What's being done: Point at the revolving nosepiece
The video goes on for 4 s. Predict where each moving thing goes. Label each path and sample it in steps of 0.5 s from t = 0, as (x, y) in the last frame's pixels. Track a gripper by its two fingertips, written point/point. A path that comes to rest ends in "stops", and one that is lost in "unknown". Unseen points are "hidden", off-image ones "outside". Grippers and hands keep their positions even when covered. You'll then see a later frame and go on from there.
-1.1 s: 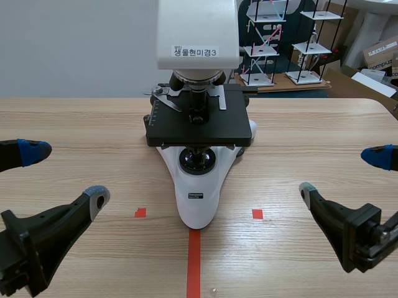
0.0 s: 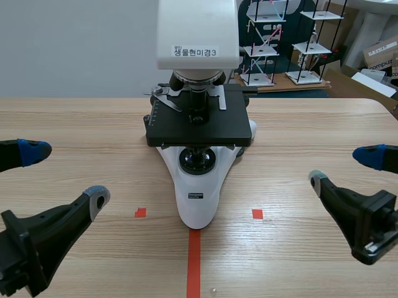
robot's right gripper: (320, 184)/(358, 161) (341, 118)/(342, 118) (290, 84)/(290, 84) (269, 96)/(269, 96) (267, 85)/(267, 84) (264, 87)/(264, 87) stops

